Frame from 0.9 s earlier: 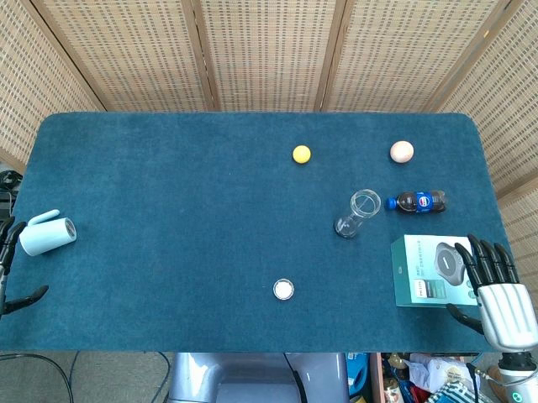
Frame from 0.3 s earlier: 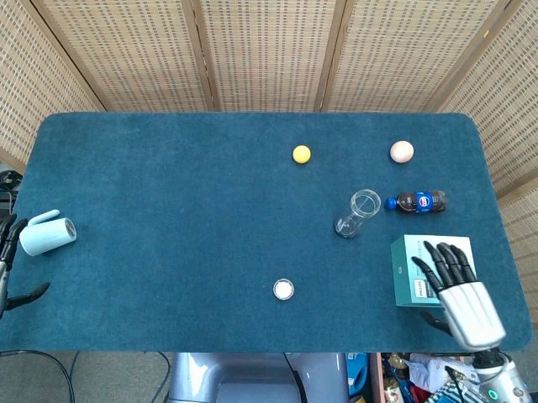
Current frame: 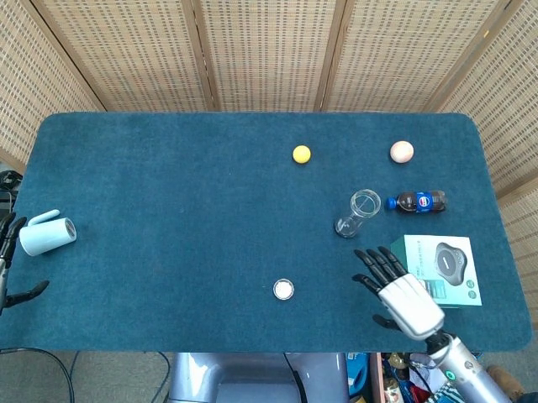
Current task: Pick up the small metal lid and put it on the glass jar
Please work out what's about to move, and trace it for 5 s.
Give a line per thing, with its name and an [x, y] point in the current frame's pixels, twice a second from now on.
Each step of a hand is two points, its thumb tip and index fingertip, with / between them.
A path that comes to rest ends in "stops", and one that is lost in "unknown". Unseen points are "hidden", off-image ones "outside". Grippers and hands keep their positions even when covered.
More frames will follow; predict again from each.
small round metal lid: [283, 290] [283, 290] [283, 290] [283, 290] [284, 290] [283, 290] [286, 259] [329, 201] [363, 198] stops
right robot hand: [373, 317]/[352, 278] [328, 306]/[311, 271] [293, 299]/[280, 271] [283, 298]/[274, 280] [284, 297]/[277, 281] [284, 295]/[277, 281] [288, 262]/[282, 250] [331, 205]/[330, 193] [364, 201]/[363, 190] [370, 201]/[369, 191] [370, 202]/[368, 186]

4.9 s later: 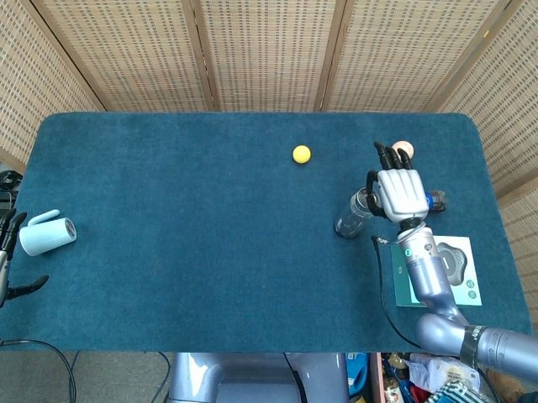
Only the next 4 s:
right robot hand: [370, 201]/[369, 191] [368, 212]/[365, 154] [370, 212]/[364, 176] [371, 214]/[363, 192] [369, 218]/[360, 199] [366, 221]/[357, 203] [366, 219]/[357, 201] [386, 235]/[379, 198] [412, 262]/[413, 199]

